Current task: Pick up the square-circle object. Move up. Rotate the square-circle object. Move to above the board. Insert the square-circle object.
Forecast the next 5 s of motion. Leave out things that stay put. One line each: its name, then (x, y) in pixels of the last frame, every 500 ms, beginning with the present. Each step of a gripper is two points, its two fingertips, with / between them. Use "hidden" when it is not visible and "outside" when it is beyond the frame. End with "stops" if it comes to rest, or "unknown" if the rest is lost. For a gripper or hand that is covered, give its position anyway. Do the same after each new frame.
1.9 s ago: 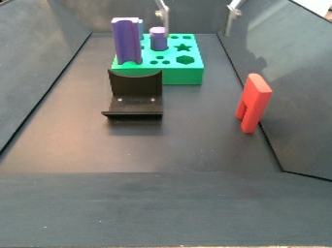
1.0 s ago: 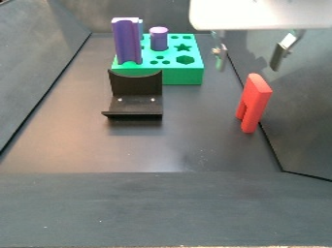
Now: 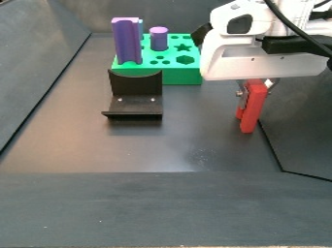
red square-circle peg: (253, 103) (254, 102) (249, 86) (244, 70) (240, 53) (230, 34) (221, 14) (216, 31) (213, 51) (209, 72) (207, 81)
gripper: (236, 107)/(262, 105) (241, 107)/(259, 105) (241, 104)/(259, 103) (244, 90)/(263, 89) (228, 59)/(247, 58) (208, 19)/(229, 19) (208, 3)/(230, 2) (204, 35)/(224, 34) (201, 59)/(219, 59) (199, 77)/(215, 77) (187, 84)/(223, 83)

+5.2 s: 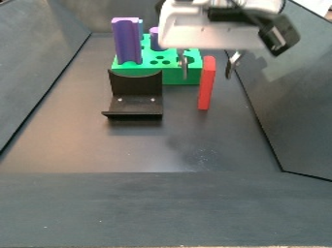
red square-circle peg: (207, 82) (207, 82) (207, 82) (207, 82) (207, 82) (207, 82) (207, 82) (207, 83) (209, 81) (214, 66) (221, 38)
gripper: (187, 77)/(224, 77) (189, 53)/(230, 54) (191, 49)/(232, 55) (193, 47)/(231, 58) (198, 45)/(227, 60) (203, 44)/(222, 62) (207, 44)/(216, 62) (206, 62)/(213, 82) (206, 79)/(209, 87) (213, 60)/(216, 70) (221, 31)/(225, 40)

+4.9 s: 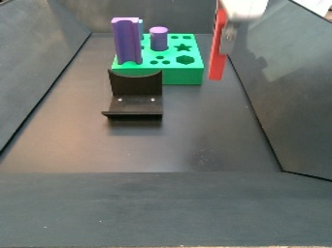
red square-circle peg: (219, 44) (228, 13) (234, 0) hidden hidden hidden hidden hidden hidden hidden (179, 15)
gripper: (219, 37)/(223, 46) (228, 3)/(233, 12) outside outside outside outside outside outside outside outside (170, 13)/(182, 12)

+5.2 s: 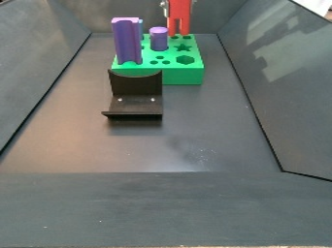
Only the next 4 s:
red square-circle peg: (179, 15) (182, 16) (184, 18) (182, 18) (180, 18) (178, 19) (185, 19) (185, 26) (184, 34)
gripper: (171, 15)/(183, 13) (178, 16)/(189, 15) (177, 18)/(189, 17) (177, 18)/(188, 18) (177, 18)/(189, 18) (171, 18)/(183, 18) (180, 18)/(191, 18) (178, 27)/(189, 27) (178, 34)/(188, 34)

